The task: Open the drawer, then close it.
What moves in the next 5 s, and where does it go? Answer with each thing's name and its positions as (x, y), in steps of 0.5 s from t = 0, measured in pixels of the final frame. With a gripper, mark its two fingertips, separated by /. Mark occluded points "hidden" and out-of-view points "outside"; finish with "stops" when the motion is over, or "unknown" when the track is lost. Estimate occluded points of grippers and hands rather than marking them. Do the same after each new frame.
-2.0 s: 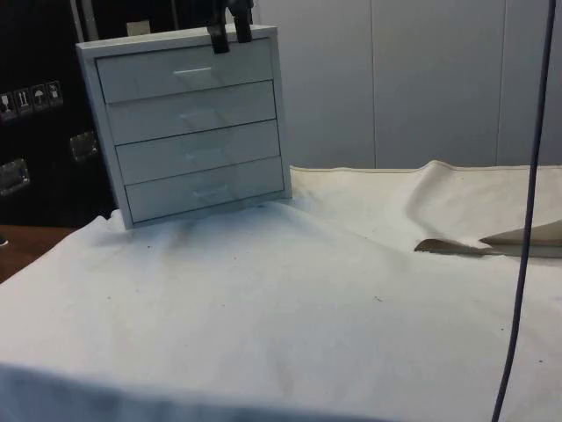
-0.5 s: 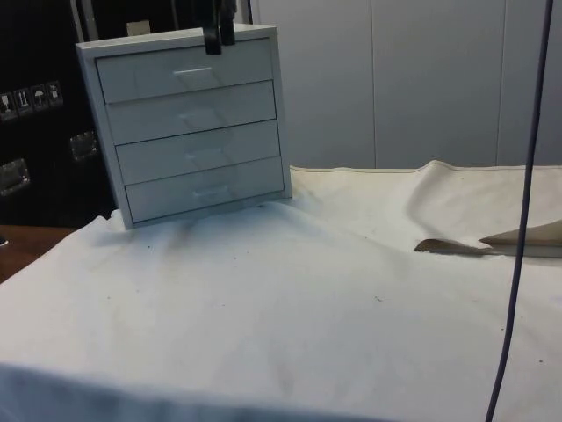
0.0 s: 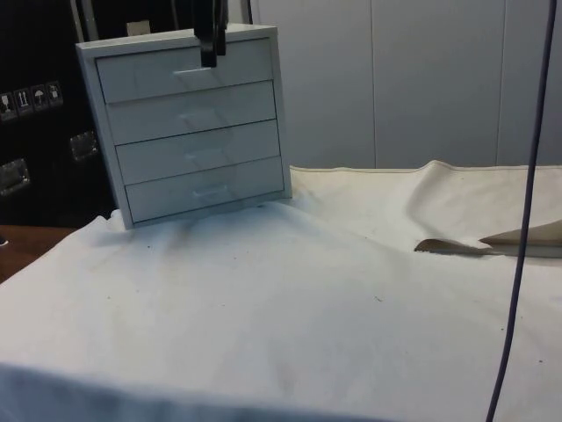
black two-finger gripper: (209, 65)/(220, 54) (208, 71)/(214, 56) (207, 76)/(208, 59) (204, 75)/(204, 57) (205, 74)/(201, 55) (208, 75)/(198, 54) (210, 79)/(195, 57) (210, 85)/(192, 61) (212, 90)/(192, 65) (214, 95)/(192, 68) (213, 99)/(192, 72)

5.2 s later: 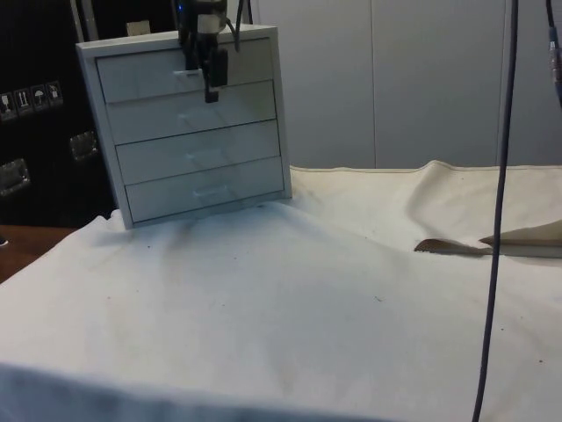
light gray metal drawer: (184, 70) (185, 72) (186, 72) (186, 73) (189, 74) (191, 75) (193, 75) (196, 76) (200, 81) (202, 87) (202, 92)
black two-finger gripper: (212, 101)/(191, 73) (202, 91)/(195, 81) (199, 84)/(197, 80) (199, 85)/(197, 81) (203, 87)/(200, 82) (206, 88)/(203, 84) (208, 87)/(205, 82) (211, 90)/(209, 84) (221, 98)/(219, 93) (228, 105)/(223, 94) (236, 118)/(221, 91)

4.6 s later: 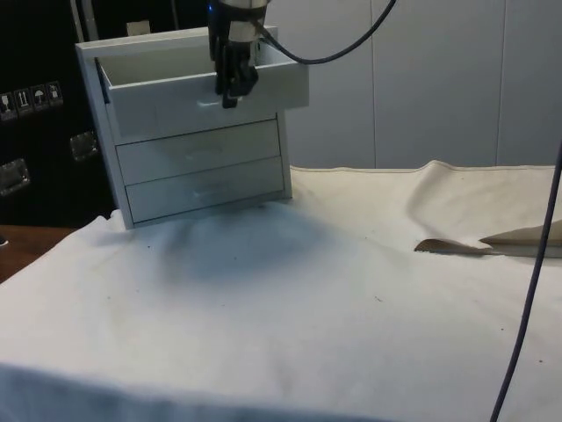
black two-finger gripper: (229, 106)/(223, 94) (237, 121)/(221, 90) (247, 142)/(224, 98) (253, 163)/(229, 116) (246, 161)/(231, 129) (236, 148)/(233, 140) (229, 134)/(228, 129) (225, 123)/(224, 118) (223, 107)/(221, 102) (218, 92)/(216, 87) (213, 81)/(212, 77)

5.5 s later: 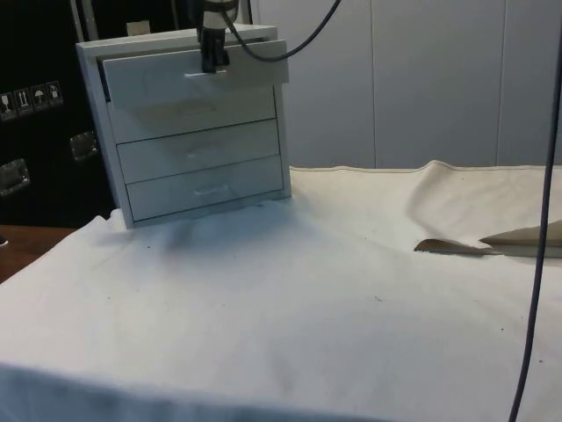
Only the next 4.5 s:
light gray metal drawer: (195, 75) (191, 73) (187, 71) stops
black two-finger gripper: (209, 71)/(208, 68) (205, 70)/(204, 66) (201, 68)/(201, 65) (198, 68)/(198, 64) (199, 68)/(199, 64) (202, 67)/(202, 64) (205, 67)/(205, 64) (211, 69)/(211, 65) (220, 74)/(220, 69) (225, 76)/(225, 72)

